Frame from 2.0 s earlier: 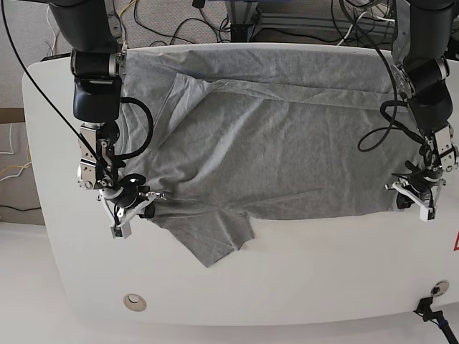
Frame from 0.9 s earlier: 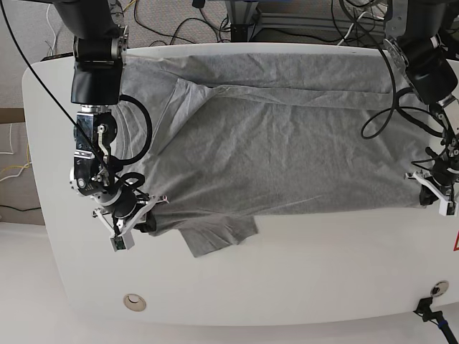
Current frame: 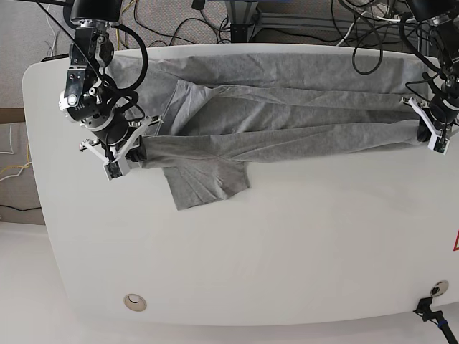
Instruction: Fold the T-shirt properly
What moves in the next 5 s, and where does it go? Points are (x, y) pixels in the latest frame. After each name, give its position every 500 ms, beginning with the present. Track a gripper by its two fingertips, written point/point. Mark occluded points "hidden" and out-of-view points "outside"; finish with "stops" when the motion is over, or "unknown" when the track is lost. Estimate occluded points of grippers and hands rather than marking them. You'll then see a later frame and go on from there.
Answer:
gray T-shirt: (259, 113) (258, 102) (257, 101) (257, 101) (257, 101) (257, 100) stops
robot's left gripper: (422, 144)/(421, 144) (433, 138)/(433, 137) (425, 135)/(406, 127) (437, 151)/(409, 139) (437, 154)/(408, 142) (431, 155)/(403, 141) (430, 149)/(402, 137) (426, 153)/(399, 140) (425, 155)/(397, 142) (420, 156)/(391, 142) (420, 157)/(391, 143)
robot's right gripper: (143, 162)/(141, 162) (138, 145)/(136, 145) (144, 134)/(129, 137) (160, 184)/(136, 188) (185, 180)/(164, 182) (205, 166)/(204, 167) (216, 137)/(215, 137) (203, 89)/(197, 95) (196, 120)/(174, 138) (220, 116)/(197, 135) (217, 78)/(195, 100)

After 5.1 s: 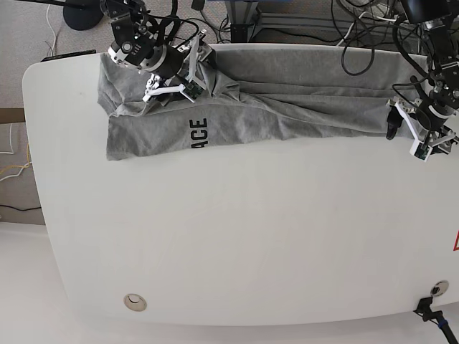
gray T-shirt: (257, 97) (257, 92) (257, 92) (257, 92) (256, 98) (252, 125) (249, 135) (250, 135) (248, 134) (239, 134) (220, 135)
robot's left gripper: (420, 157)/(391, 143) (415, 153)/(387, 140) (416, 154)/(388, 141) (412, 159)/(386, 146) (381, 122)/(381, 122) (368, 148)/(367, 148) (398, 159)/(386, 153) (422, 144)/(399, 144) (392, 146)/(382, 145) (365, 145)/(363, 144) (260, 154)/(258, 152)
robot's right gripper: (216, 72)/(195, 95) (244, 31)/(228, 57) (249, 74)/(232, 102) (198, 121)/(182, 136) (184, 112)/(184, 112) (171, 146)/(171, 146) (168, 152)/(168, 152) (170, 153)/(170, 153) stops

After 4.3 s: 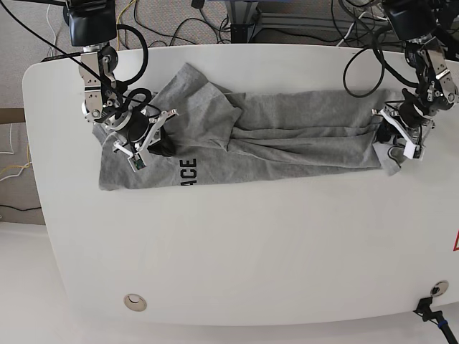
gray T-shirt: (246, 134) (228, 135) (210, 136) (207, 136) (212, 134) (209, 132) stops
robot's left gripper: (384, 143)/(382, 142) (293, 147)/(290, 146) (239, 154)/(237, 153) (224, 162)/(206, 146) (239, 181)/(215, 153) (308, 156)/(286, 130) (308, 154)/(286, 130) (308, 154)/(286, 129) (335, 171)/(314, 143) (312, 149)/(290, 118) (324, 130)/(304, 101)
robot's right gripper: (170, 153)/(170, 153) (173, 153)/(173, 153) (173, 153)/(173, 153) (175, 152)/(175, 152) (185, 151)/(185, 151) (185, 151)/(185, 151) (204, 179)/(195, 183) (239, 156)/(237, 157) (221, 171)/(219, 173) (234, 146)/(231, 148) (231, 130)/(228, 131)

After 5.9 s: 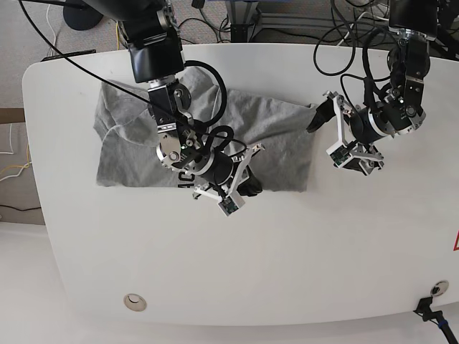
gray T-shirt: (199, 135) (199, 135) (199, 135) (199, 135) (199, 135) (200, 135) (201, 135) (200, 137) (208, 140) (218, 142) (250, 144)
robot's left gripper: (332, 164)/(309, 135) (332, 165)/(309, 136) (323, 166)/(299, 140) (317, 160)/(292, 142) (316, 158)/(291, 141) (315, 161)/(290, 142) (305, 158)/(298, 153) (298, 153)/(292, 149) stops
robot's right gripper: (257, 194)/(254, 195) (251, 180)/(248, 181) (167, 203)/(164, 204) (111, 170)/(82, 170) (103, 150)/(79, 146) (124, 148)/(101, 146) (137, 150)/(114, 148) (138, 151)/(115, 149) (149, 145)/(145, 145) (170, 161)/(165, 162) (250, 168)/(245, 170)

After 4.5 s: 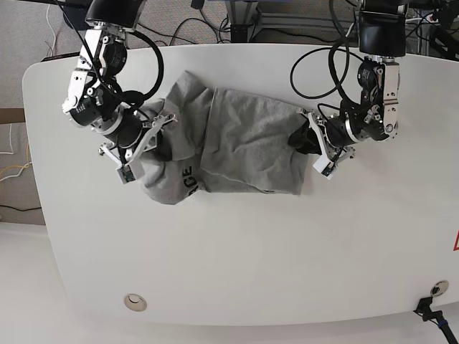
gray T-shirt: (218, 142) (250, 144) (256, 145) (263, 147) (268, 148) (274, 142) (275, 143) (282, 151) (286, 156) (285, 155) (274, 154)
robot's left gripper: (299, 152)/(293, 147) (299, 152)/(293, 147) (299, 151)/(293, 147) (326, 166)/(316, 160) (367, 197)/(351, 185) (328, 178)/(314, 164) (284, 144)/(278, 137) (291, 144)/(288, 141) (305, 174)/(302, 170) (303, 134)/(299, 130) (298, 150)/(295, 146)
robot's right gripper: (170, 161)/(165, 162) (250, 168)/(245, 170) (279, 161)/(275, 163) (315, 158)/(290, 177) (290, 188)/(261, 209) (272, 163)/(244, 183) (257, 204)/(256, 204) (234, 174)/(234, 174) (239, 163)/(239, 163) (256, 203)/(256, 203) (231, 171)/(231, 171)

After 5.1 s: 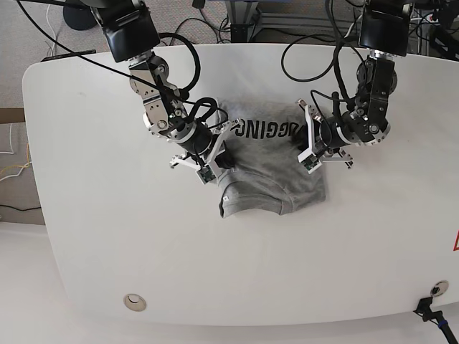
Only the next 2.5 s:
robot's left gripper: (298, 150)/(295, 146) (327, 161)/(323, 158) (352, 116)/(350, 116) (344, 25)/(342, 24) (334, 13)/(333, 13) (308, 2)/(307, 2)
robot's right gripper: (229, 169)/(229, 169) (200, 171)/(200, 171) (173, 112)/(173, 112) (160, 32)/(160, 32) (154, 2)/(154, 2) outside

